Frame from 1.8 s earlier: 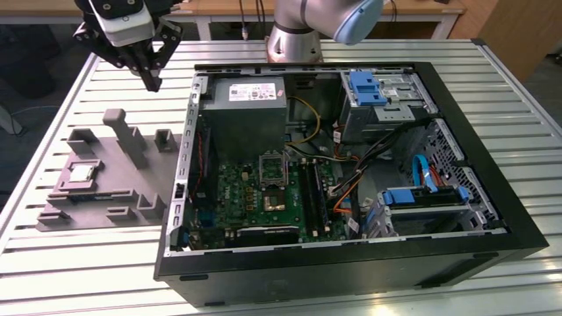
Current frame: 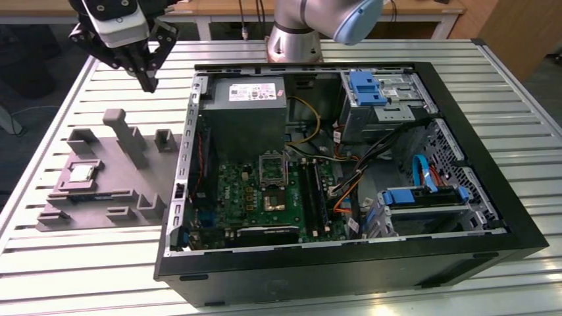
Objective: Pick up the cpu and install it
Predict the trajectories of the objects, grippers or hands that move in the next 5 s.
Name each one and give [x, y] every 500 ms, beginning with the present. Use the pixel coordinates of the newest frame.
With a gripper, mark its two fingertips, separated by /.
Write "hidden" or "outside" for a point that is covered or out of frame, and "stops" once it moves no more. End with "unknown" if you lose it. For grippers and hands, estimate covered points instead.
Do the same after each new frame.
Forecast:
gripper: [154, 94]/[154, 94] [153, 94]/[152, 94] [148, 95]/[148, 95] [138, 96]/[138, 96] [127, 98]/[126, 98] [119, 99]/[118, 99] [113, 100]/[113, 100] [109, 101]/[109, 101] [109, 101]/[108, 101] [108, 101]/[108, 101] [103, 101]/[103, 101]

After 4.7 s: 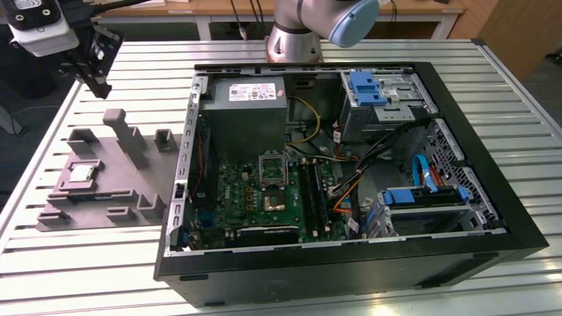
gripper: [107, 101]/[106, 101] [100, 101]/[100, 101] [88, 102]/[87, 102] [73, 103]/[72, 103] [58, 105]/[57, 105] [46, 106]/[45, 106] [35, 106]/[34, 106] [26, 107]/[26, 107] stops

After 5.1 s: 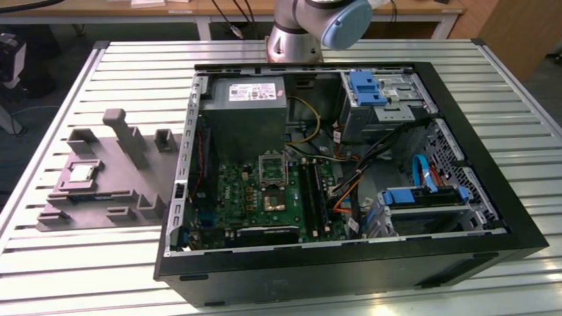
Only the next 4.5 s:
gripper: [25, 107]/[24, 107] [31, 107]/[19, 107] [38, 106]/[10, 107] [40, 106]/[7, 106] [40, 106]/[7, 106] [40, 106]/[7, 106] [41, 107]/[8, 108] [44, 110]/[11, 110] [46, 113]/[14, 114] [52, 118]/[20, 119]

